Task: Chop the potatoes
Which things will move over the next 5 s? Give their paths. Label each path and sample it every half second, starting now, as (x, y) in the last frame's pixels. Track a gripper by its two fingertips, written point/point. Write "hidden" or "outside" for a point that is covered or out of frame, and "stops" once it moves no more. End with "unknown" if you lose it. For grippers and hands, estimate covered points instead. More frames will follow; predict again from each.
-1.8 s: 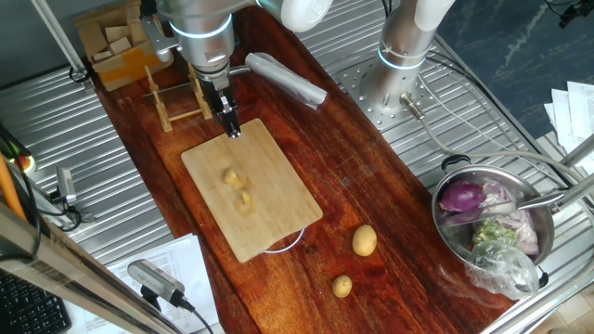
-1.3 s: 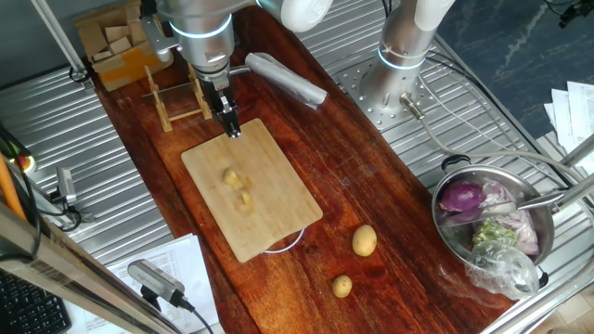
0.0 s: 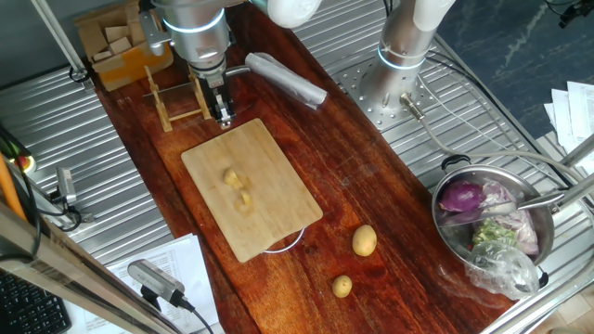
gripper: (225, 129)/(222, 122) (224, 125)/(224, 125) (224, 125)/(224, 125) (224, 125)/(224, 125) (224, 125)/(224, 125) (224, 126)/(224, 126) (225, 124)/(225, 124) (217, 110)/(217, 110) (213, 107)/(213, 107) (203, 96)/(203, 96) (198, 88)/(198, 88)

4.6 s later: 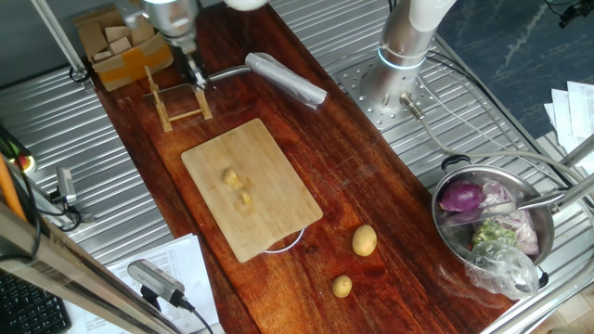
gripper: (199, 92)/(199, 92) (197, 88)/(197, 88) (198, 88)/(198, 88) (197, 89)/(197, 89) (197, 89)/(197, 89) (183, 80)/(183, 80) (185, 80)/(183, 77) (183, 87)/(174, 72) (183, 88)/(174, 73) (182, 93)/(176, 82) (184, 93)/(176, 81)

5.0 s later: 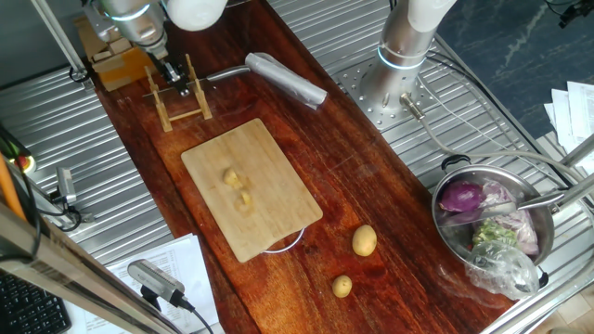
steel cleaver: (193, 86) (193, 86) (193, 86) (193, 86) (191, 83) (187, 74) (183, 68) (181, 69) (186, 76) (192, 84) (200, 91)
gripper: (184, 93)/(176, 81) (187, 98)/(177, 82) (187, 96)/(180, 85) (187, 95)/(182, 87) (184, 89)/(184, 88) (183, 78)/(183, 78) (179, 68)/(179, 67) (175, 70)/(175, 70) (175, 70)/(175, 70) (179, 77)/(179, 76) (199, 95)/(199, 95)

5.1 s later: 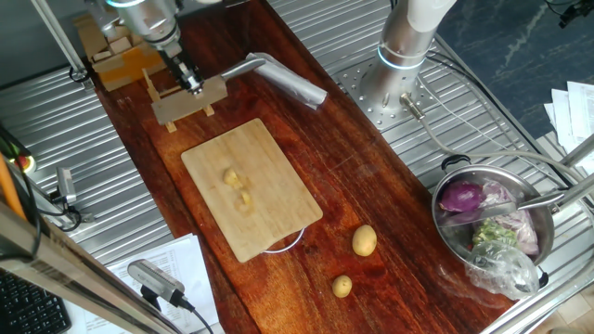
steel cleaver: (202, 92) (210, 109) (211, 120) (215, 137) (220, 148) (221, 156) (228, 155) (230, 156) stops
gripper: (196, 96)/(196, 96) (207, 115)/(206, 115) (208, 121)/(208, 121) (213, 149)/(212, 149) (215, 152)/(215, 152) (216, 162)/(216, 162) (224, 160)/(224, 159) (225, 161)/(225, 161) stops

